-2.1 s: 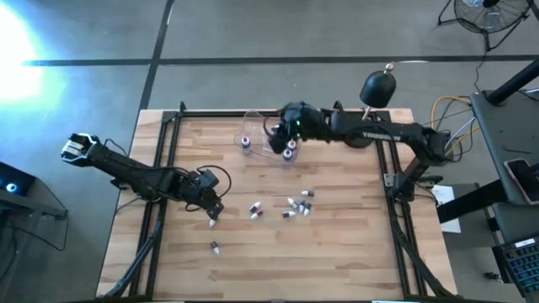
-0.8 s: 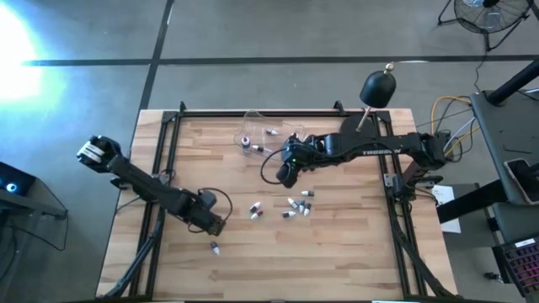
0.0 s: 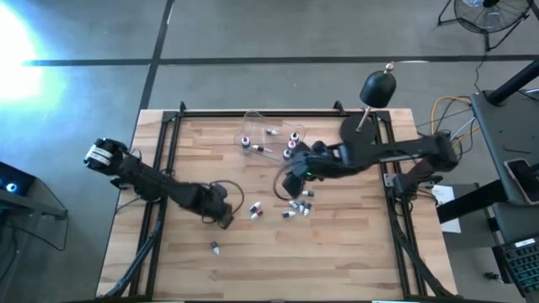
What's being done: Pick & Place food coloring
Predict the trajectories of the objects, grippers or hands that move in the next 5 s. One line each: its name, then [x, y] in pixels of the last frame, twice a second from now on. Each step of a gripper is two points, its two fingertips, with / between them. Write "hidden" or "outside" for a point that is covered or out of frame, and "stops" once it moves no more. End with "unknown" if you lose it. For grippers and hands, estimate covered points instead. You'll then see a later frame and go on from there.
food coloring bottle: [307, 193] [307, 193] [307, 193] hidden hidden hidden hidden hidden hidden [269, 152] [267, 152]
robot's left gripper: [222, 211]/[222, 212] [254, 150]/[255, 151] [255, 129]/[260, 135] [232, 174]/[234, 182] [223, 197]/[226, 204] [222, 194]/[225, 201] [221, 193]/[225, 200] [222, 193]/[225, 200] [222, 193]/[225, 200] [216, 204]/[220, 211] [215, 242]/[211, 251]
robot's right gripper: [286, 173]/[295, 163] [304, 156]/[316, 149] [301, 163]/[312, 157] [311, 193]/[319, 183] [310, 205]/[313, 193] [304, 197]/[307, 186] [304, 198]/[306, 187] [303, 196]/[305, 191] [275, 147]/[279, 143] [275, 133]/[282, 124] [289, 181]/[293, 170]

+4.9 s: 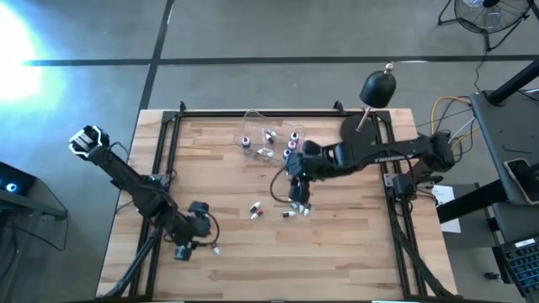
food coloring bottle: [215, 248] [215, 248] hidden hidden hidden [264, 136] stops
robot's left gripper: [210, 237]/[207, 246] [218, 246]/[214, 255] [219, 245]/[217, 249] [234, 194]/[234, 195] [252, 126]/[255, 131] [241, 161]/[243, 168] [229, 189]/[232, 196] [229, 195]/[232, 202] stops
robot's right gripper: [289, 178]/[293, 166] [291, 187]/[296, 176] [292, 187]/[297, 176] [296, 170]/[302, 159] [298, 173]/[305, 163] [311, 205]/[318, 196] [319, 215]/[315, 205] [314, 217]/[309, 207] [302, 217]/[302, 206] [300, 219]/[310, 215] [301, 215]/[310, 211]

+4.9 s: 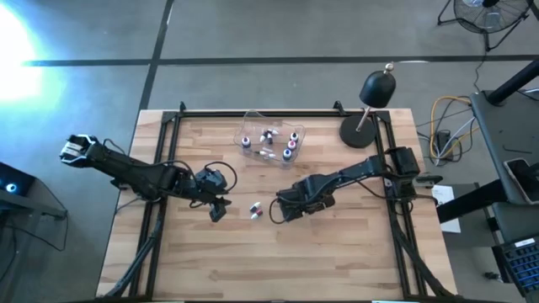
robot's left gripper: [229, 194]/[232, 201] [229, 194]/[232, 201] [229, 190]/[232, 198] [229, 188]/[233, 195] [236, 196]/[240, 202] [250, 201]/[255, 207] [253, 202]/[258, 208] [252, 202]/[253, 204] [265, 163]/[266, 164] [270, 127]/[273, 131] [261, 160]/[265, 169]
robot's right gripper: [300, 214]/[310, 211] [304, 211]/[309, 209] [286, 176]/[290, 175] [276, 133]/[283, 130] [283, 174]/[289, 163] [303, 192]/[310, 183] [305, 201]/[313, 192] [305, 198]/[313, 189] [307, 182]/[318, 175] [310, 181]/[321, 175] [313, 191]/[324, 184]

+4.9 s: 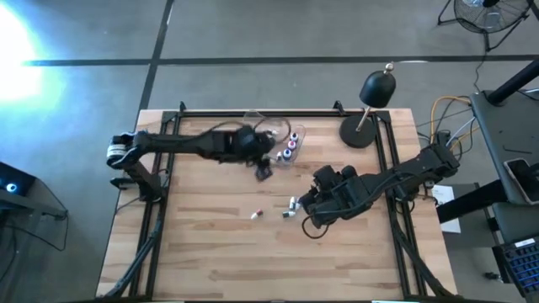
food coloring bottle: [298, 204] hidden hidden hidden hidden hidden hidden hidden hidden [285, 146] [286, 146]
robot's left gripper: [265, 147]/[269, 156] [242, 184]/[247, 191] [232, 188]/[239, 194] [233, 186]/[238, 194] [233, 185]/[238, 193] [233, 185]/[239, 192] [233, 184]/[239, 191] [234, 184]/[239, 191] [242, 189]/[247, 195] [250, 207]/[256, 213] [254, 212]/[259, 218]
robot's right gripper: [312, 185]/[322, 178] [302, 211]/[311, 206] [299, 208]/[307, 206] [294, 205]/[302, 204] [294, 204]/[300, 201] [293, 201]/[299, 197] [295, 199]/[296, 198] [273, 149]/[276, 147] [274, 154]/[284, 144] [297, 185]/[307, 175] [305, 194]/[316, 185]

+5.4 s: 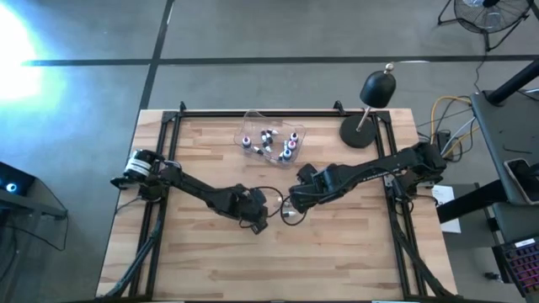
food coloring bottle: [264, 136] [264, 136] [259, 135] [254, 133] stops
green food coloring bottle: [289, 214] [289, 214] [289, 214] [289, 214] hidden hidden hidden hidden hidden [271, 144] [271, 144]
robot's left gripper: [259, 207]/[260, 209] [266, 173]/[266, 174] [264, 131]/[268, 136] [251, 150]/[255, 157] [230, 179]/[235, 184] [228, 183]/[233, 188] [228, 184]/[234, 189] [228, 183]/[233, 189] [228, 184]/[233, 189] [232, 184]/[237, 188] [263, 183]/[265, 192]
robot's right gripper: [305, 191]/[315, 182] [307, 172]/[318, 166] [311, 170]/[322, 164] [306, 207]/[308, 196] [298, 225]/[296, 214] [291, 223]/[290, 213] [284, 225]/[284, 216] [288, 224]/[287, 217] [272, 200]/[272, 197] [273, 135]/[279, 131] [295, 177]/[300, 164]

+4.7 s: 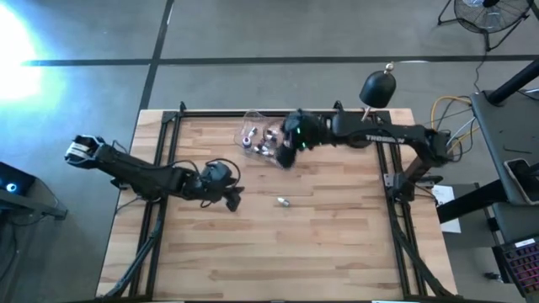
food coloring bottle: [284, 201] [284, 201] [284, 201] [283, 202] [282, 195] [275, 173] [264, 144] [260, 132] stops
green food coloring bottle: [271, 144] [270, 143] [269, 143] [269, 143] [269, 143] [268, 146] [265, 150] stops
robot's left gripper: [239, 181]/[244, 187] [272, 193]/[272, 201] [287, 199]/[285, 207] [284, 200]/[282, 207] [283, 201]/[283, 202] [272, 143]/[272, 143] [252, 131]/[258, 140] [231, 158]/[234, 166] [214, 170]/[213, 176] [213, 178]/[207, 185] [214, 185]/[209, 192]
robot's right gripper: [276, 148]/[282, 139] [306, 187]/[311, 174] [311, 202]/[319, 191] [311, 206]/[320, 195] [311, 203]/[320, 193] [310, 195]/[319, 186] [309, 194]/[319, 185] [319, 183]/[327, 174] [343, 174]/[351, 169] [332, 180]/[331, 169] [338, 183]/[335, 174]

